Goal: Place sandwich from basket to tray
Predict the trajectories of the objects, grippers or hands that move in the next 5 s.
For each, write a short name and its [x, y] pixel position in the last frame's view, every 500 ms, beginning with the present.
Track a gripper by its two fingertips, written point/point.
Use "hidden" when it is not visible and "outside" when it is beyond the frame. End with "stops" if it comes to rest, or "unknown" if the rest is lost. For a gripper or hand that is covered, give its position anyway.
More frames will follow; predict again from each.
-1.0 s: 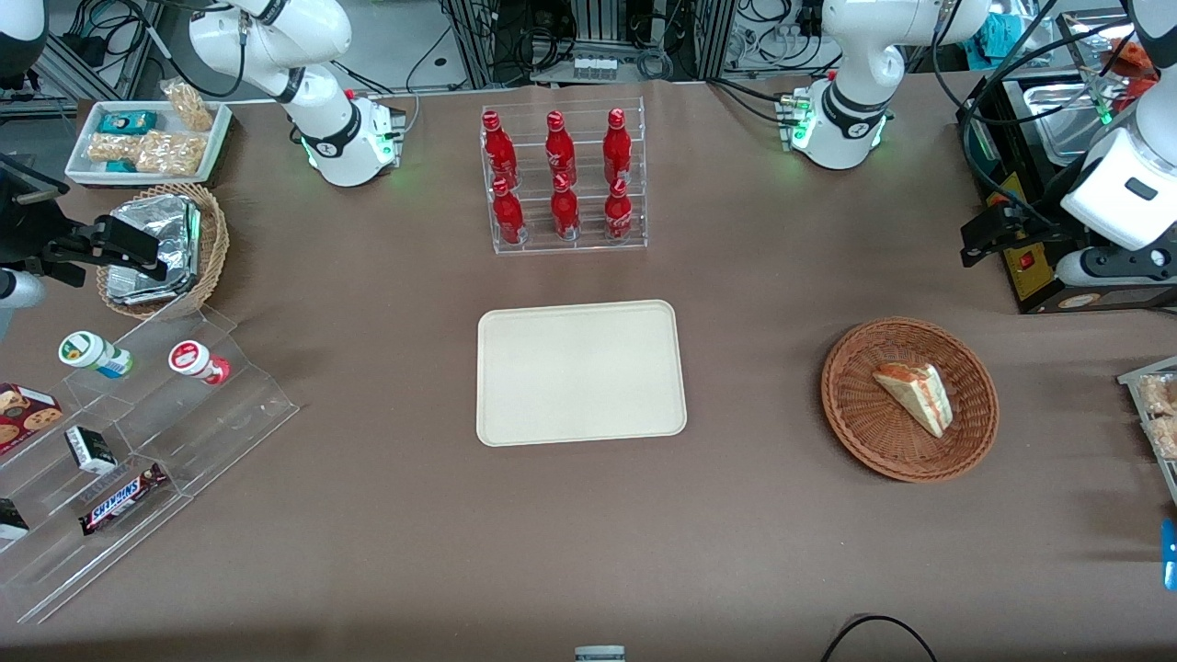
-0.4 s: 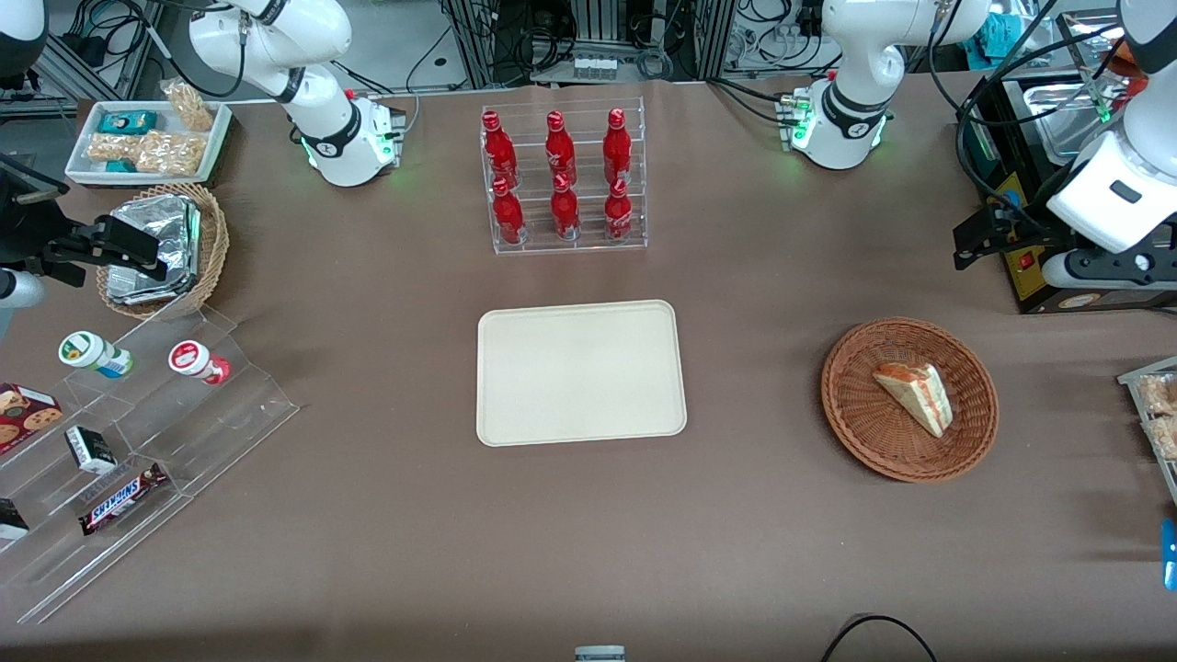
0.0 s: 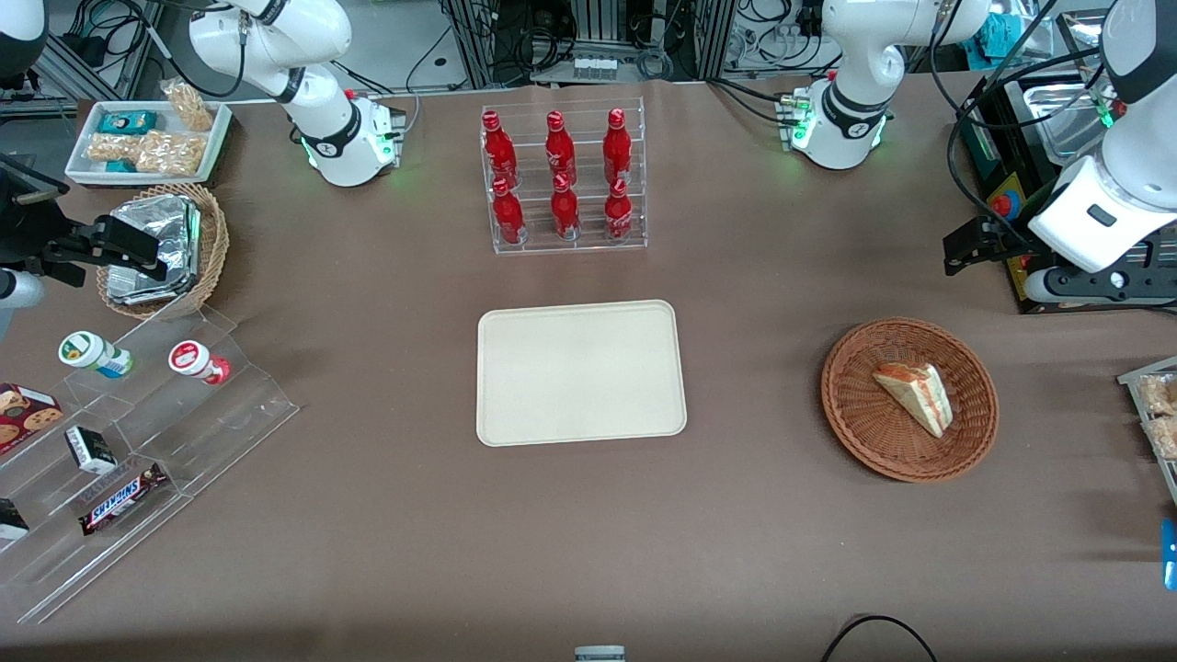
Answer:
triangular sandwich: [918, 395] [918, 395] [918, 395] [918, 395] [918, 395] [905, 390] [827, 390] [693, 388] [603, 379] [577, 371] [577, 371]
gripper: [950, 269]/[1024, 270] [945, 316]/[1014, 314] [939, 357]/[995, 345] [924, 402]/[959, 369] [904, 402]/[929, 367] [907, 377]/[916, 366] [826, 370]/[835, 368] [692, 364]/[700, 362] [601, 356]/[610, 355] [575, 351]/[584, 349] [555, 353]/[589, 346]

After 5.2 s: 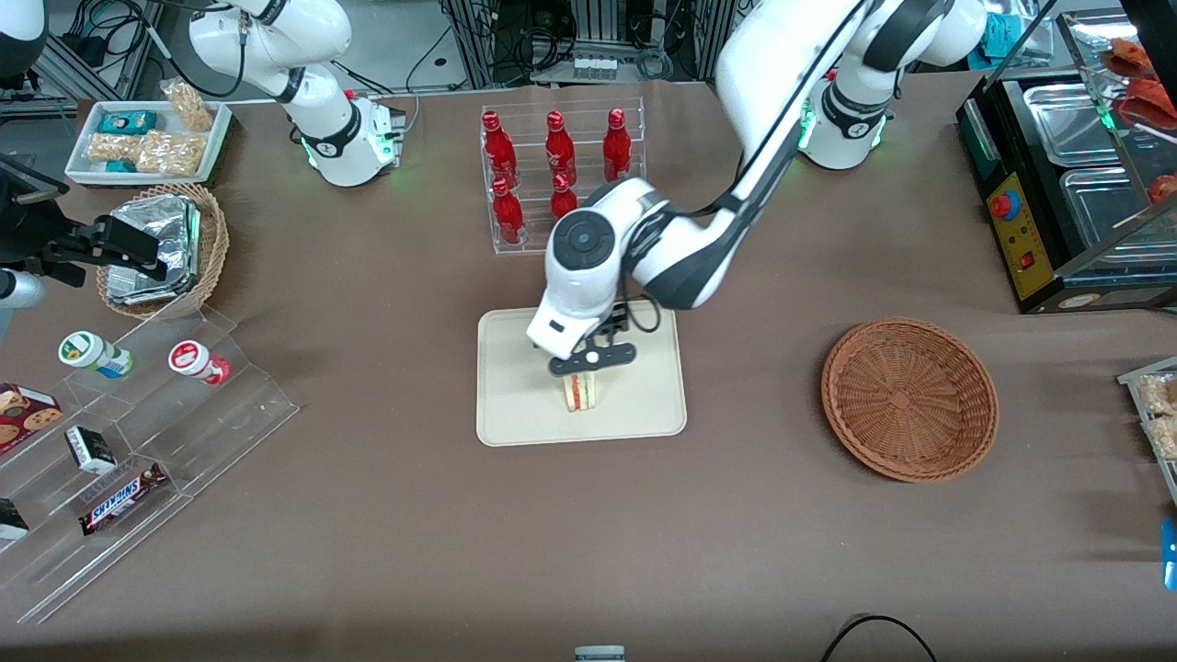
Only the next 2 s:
gripper: [556, 347]/[606, 337] [672, 348]/[728, 332] [800, 319]/[862, 315] [907, 274]/[975, 278] [974, 272]/[1052, 278]

